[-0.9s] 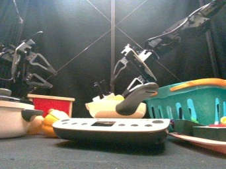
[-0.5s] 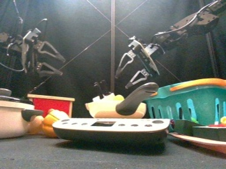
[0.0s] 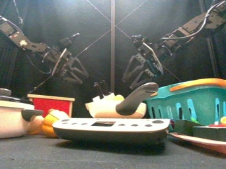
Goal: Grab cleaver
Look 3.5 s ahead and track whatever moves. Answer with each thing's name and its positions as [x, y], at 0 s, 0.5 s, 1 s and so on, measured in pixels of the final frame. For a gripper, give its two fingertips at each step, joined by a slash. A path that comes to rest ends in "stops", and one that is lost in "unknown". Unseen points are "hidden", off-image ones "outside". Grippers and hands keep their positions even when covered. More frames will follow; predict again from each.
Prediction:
toy cleaver with white blade: [100, 105] [100, 105] [100, 105] [100, 105] [100, 105] [100, 97] [92, 86] [88, 80]
cream knife block with black-handled knives: [103, 106] [103, 106] [103, 106] [103, 106] [103, 106] [108, 106] stops
left gripper: [88, 76]/[82, 83] [95, 79]/[89, 84] [99, 84]/[93, 89] [101, 89]/[97, 92] [101, 89]/[99, 92] [102, 82]/[100, 84] [92, 71]/[90, 73] [87, 64]/[85, 66]
right gripper: [123, 81]/[131, 89] [130, 82]/[137, 88] [130, 81]/[137, 87] [131, 81]/[138, 87] [131, 82]/[138, 88] [131, 82]/[138, 88] [131, 83]/[138, 89] [131, 84]/[138, 90]

